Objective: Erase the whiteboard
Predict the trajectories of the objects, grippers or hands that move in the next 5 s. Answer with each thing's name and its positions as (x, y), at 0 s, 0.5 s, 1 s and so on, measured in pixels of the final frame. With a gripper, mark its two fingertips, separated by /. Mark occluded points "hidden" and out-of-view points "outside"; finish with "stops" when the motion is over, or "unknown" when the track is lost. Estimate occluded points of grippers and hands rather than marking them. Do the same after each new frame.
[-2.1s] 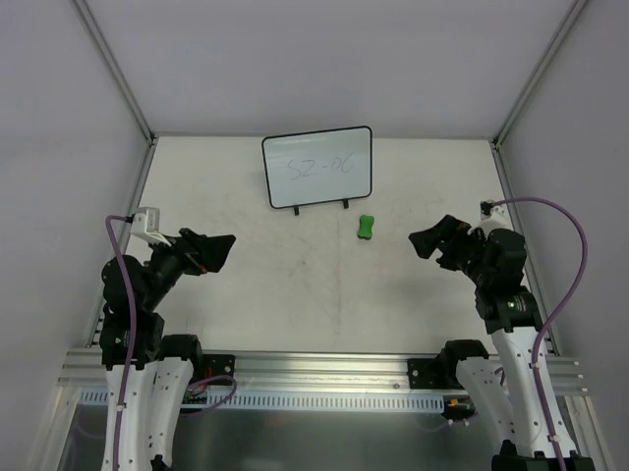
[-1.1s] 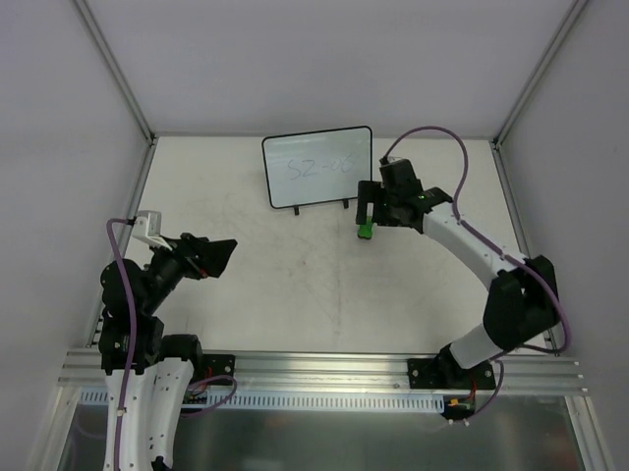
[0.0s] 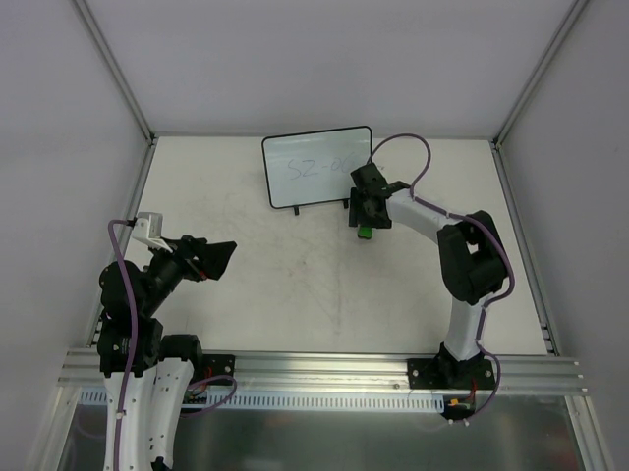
green eraser: (366, 227) (366, 227) (366, 227) (366, 227) (362, 214) (352, 184) (353, 166) (355, 156) (355, 152) (348, 156) (343, 164)
robot's left gripper: (207, 238)/(234, 242) (207, 239)/(234, 243) (207, 240)/(234, 243) (207, 240)/(234, 243) (207, 240)/(234, 243) (204, 231)/(230, 229) (219, 206)/(241, 194) (217, 212)/(239, 212) (210, 235)/(237, 243) (207, 238)/(236, 245) (207, 236)/(236, 240)
robot's right gripper: (355, 225)/(375, 226) (357, 222)/(375, 224) (360, 224)/(370, 226) (361, 224)/(370, 225) (356, 209)/(365, 210) (346, 183)/(354, 182) (349, 169)/(358, 167) (350, 160)/(358, 158) (352, 150)/(361, 149) (349, 153)/(357, 151) (334, 164)/(343, 162)

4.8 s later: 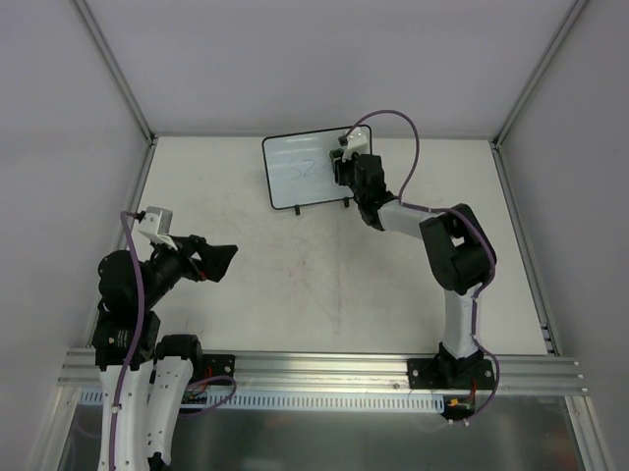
green eraser: (337, 161) (351, 169) (362, 149) (359, 151) (360, 151) (359, 154) (357, 161) (360, 164) (357, 160) (354, 156) (345, 157)
robot's left gripper: (206, 238)/(236, 245) (214, 222)/(239, 219) (239, 189)/(257, 183) (255, 139)/(266, 143) (259, 140)/(266, 144) (265, 147)/(268, 150) (271, 155)/(271, 156) stops
robot's right gripper: (334, 160)/(342, 158) (346, 167)/(355, 165) (355, 149)/(364, 147) (353, 152)/(362, 150) (354, 152)/(363, 149) (354, 155)/(363, 153) (353, 161)/(361, 159) (355, 164)/(363, 162) (354, 160)/(362, 158) (354, 152)/(363, 150) (338, 157)/(346, 155)

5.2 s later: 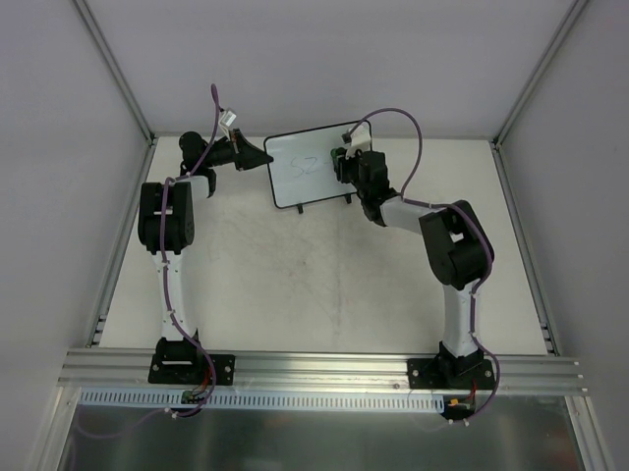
green eraser: (338, 160) (347, 157) (337, 159) (319, 171) (340, 160) (352, 152) (330, 158) (321, 147) (319, 167) (321, 178) (314, 159)
robot's right gripper: (335, 159)/(343, 157) (352, 154)/(360, 152) (332, 159)/(340, 157) (315, 172)/(323, 168) (337, 160)/(345, 157) (346, 153)/(354, 150) (322, 169)/(329, 165) (316, 147)/(323, 143) (315, 174)/(322, 170) (317, 181)/(324, 177) (309, 157)/(317, 153)

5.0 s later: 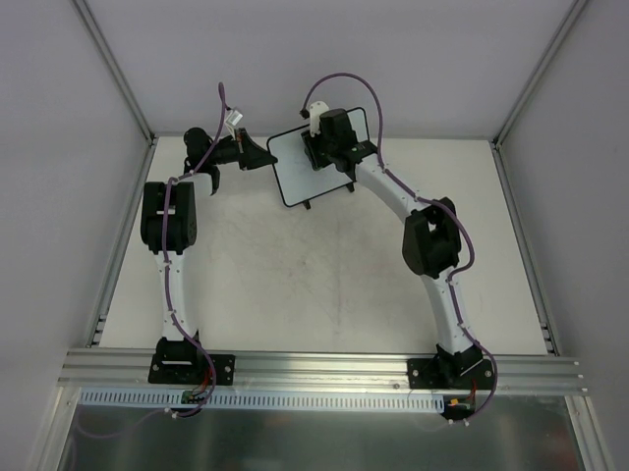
green eraser: (313, 159) (316, 173) (317, 188) (306, 167) (304, 166) (311, 187) (309, 162) (323, 164) (329, 175) (333, 164) (336, 156)
robot's right gripper: (309, 157)/(317, 153) (311, 173)/(318, 169) (312, 187)/(319, 183) (299, 157)/(306, 153) (299, 163)/(306, 159) (305, 187)/(312, 183) (304, 155)/(311, 151) (320, 162)/(327, 159) (324, 178)/(331, 175) (329, 156)/(336, 154) (332, 150)/(339, 147)

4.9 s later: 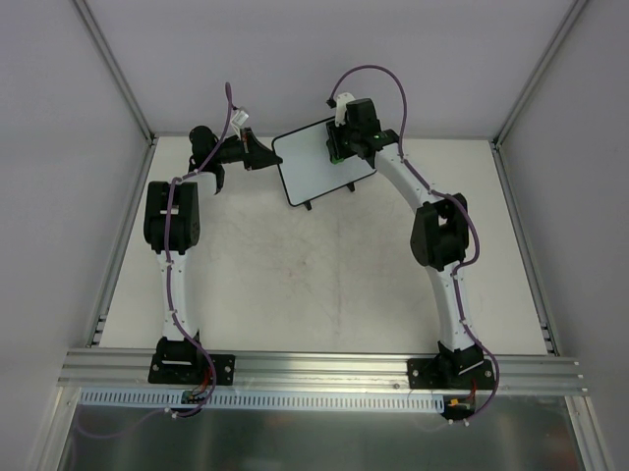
green eraser: (335, 151) (340, 174) (340, 168) (343, 146) (345, 158) (346, 162) (348, 139) (349, 141) (352, 157) (352, 137) (354, 140)
robot's right gripper: (332, 149)/(339, 147) (335, 173)/(342, 171) (336, 166)/(343, 164) (340, 140)/(347, 138) (341, 158)/(348, 156) (342, 162)/(348, 160) (345, 132)/(352, 130) (347, 145)/(353, 143) (348, 162)/(355, 160) (348, 134)/(355, 133) (350, 131)/(357, 129)

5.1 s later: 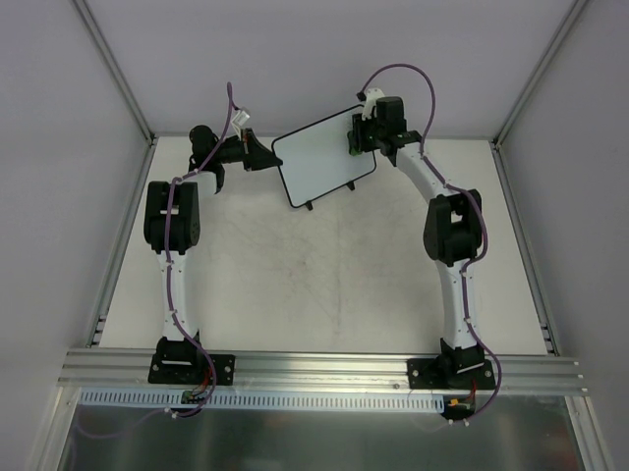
green eraser: (355, 143) (356, 169) (358, 143) (359, 142) (356, 158) (356, 149) (356, 142) (356, 164) (354, 152) (353, 138) (353, 139)
robot's right gripper: (351, 141)/(358, 139) (352, 167)/(358, 166) (354, 135)/(361, 135) (357, 131)/(363, 131) (353, 164)/(358, 164) (352, 143)/(359, 143) (353, 132)/(360, 132) (351, 162)/(358, 162) (352, 158)/(358, 157) (350, 135)/(356, 134) (350, 136)/(356, 135)

